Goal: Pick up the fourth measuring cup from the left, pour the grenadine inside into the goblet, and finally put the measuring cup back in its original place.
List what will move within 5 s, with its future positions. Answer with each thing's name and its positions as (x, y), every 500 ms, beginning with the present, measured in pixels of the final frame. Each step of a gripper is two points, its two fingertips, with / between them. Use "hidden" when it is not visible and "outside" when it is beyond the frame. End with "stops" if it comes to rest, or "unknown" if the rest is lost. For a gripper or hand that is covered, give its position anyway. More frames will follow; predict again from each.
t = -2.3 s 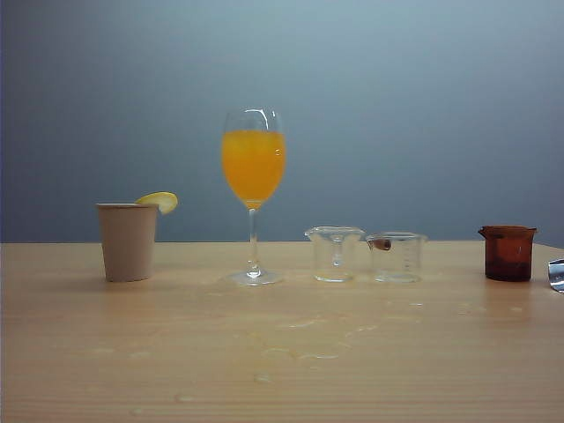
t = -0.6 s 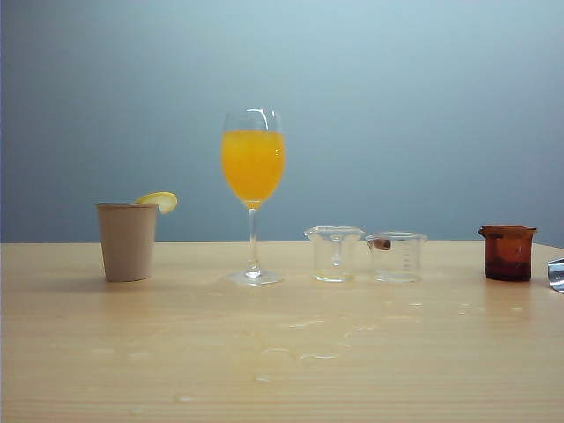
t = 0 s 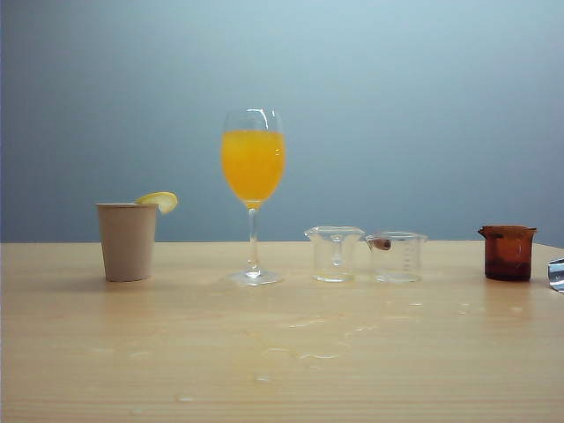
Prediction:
black robot gripper: outside outside (505, 208)/(531, 206) (499, 209)/(529, 209) (488, 214)/(522, 214) (481, 225)/(516, 224) (477, 237)/(513, 234) (473, 246)/(510, 242) (474, 250)/(510, 246) (480, 252)/(511, 248) (483, 256)/(508, 250)

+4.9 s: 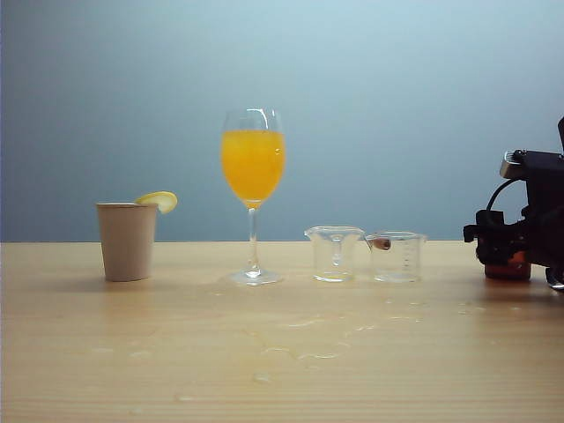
amber glass measuring cup: (508, 253) (506, 252) (502, 250) (502, 247) (503, 205) (503, 168) (480, 125) (419, 72) (374, 42) (350, 41) (335, 42)
black robot gripper: (484, 255)/(509, 249) (482, 256)/(505, 251) (480, 252)/(502, 248) (479, 249)/(501, 244) (479, 204)/(501, 202) (478, 167)/(501, 166) (455, 124)/(477, 124) (394, 70)/(416, 72) (349, 39)/(371, 43) (324, 37)/(347, 41) (309, 39)/(332, 43)

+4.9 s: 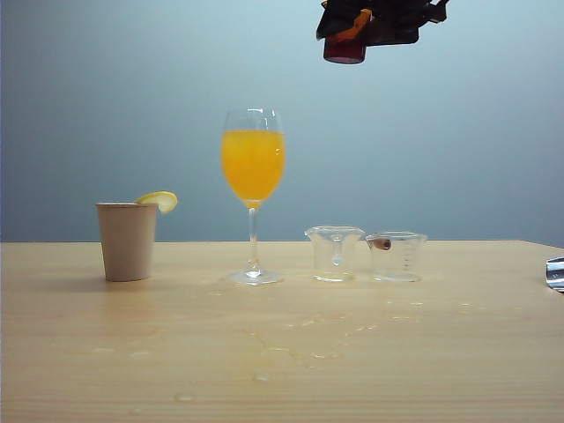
amber glass measuring cup: (346, 38) (309, 51) (305, 61) (304, 63) (303, 65) (297, 66) (294, 83) (287, 92) stops
black robot gripper: (320, 34)/(343, 39) (284, 51)/(306, 54) (280, 64)/(302, 66) (279, 66)/(301, 69) (279, 69)/(300, 71) (274, 71)/(295, 72) (272, 91)/(292, 90) (268, 101)/(286, 99) stops

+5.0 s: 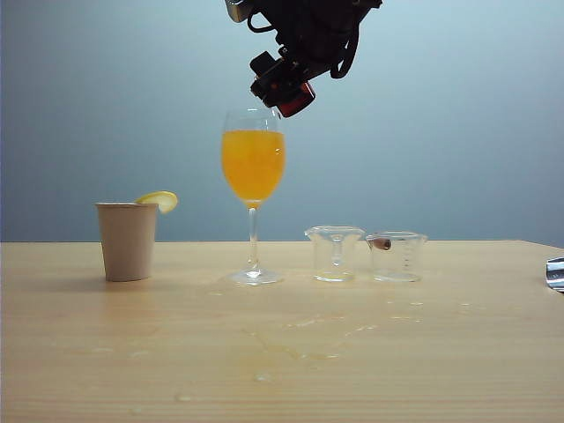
amber glass measuring cup: (285, 91) (279, 90) (279, 90) (281, 89) (280, 88) (279, 86) (278, 84) stops

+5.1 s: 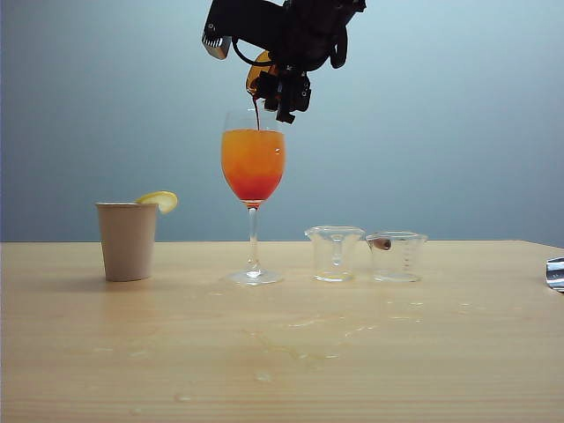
amber glass measuring cup: (277, 81) (275, 78) (271, 74) (269, 73) (267, 71) (266, 70) (266, 69) (265, 65) stops
black robot gripper: (269, 106)/(279, 97) (268, 103)/(276, 94) (264, 101)/(273, 91) (263, 100)/(272, 90) (262, 100)/(270, 89) (262, 99)/(270, 88) (263, 98)/(270, 87) (263, 93)/(269, 83) stops

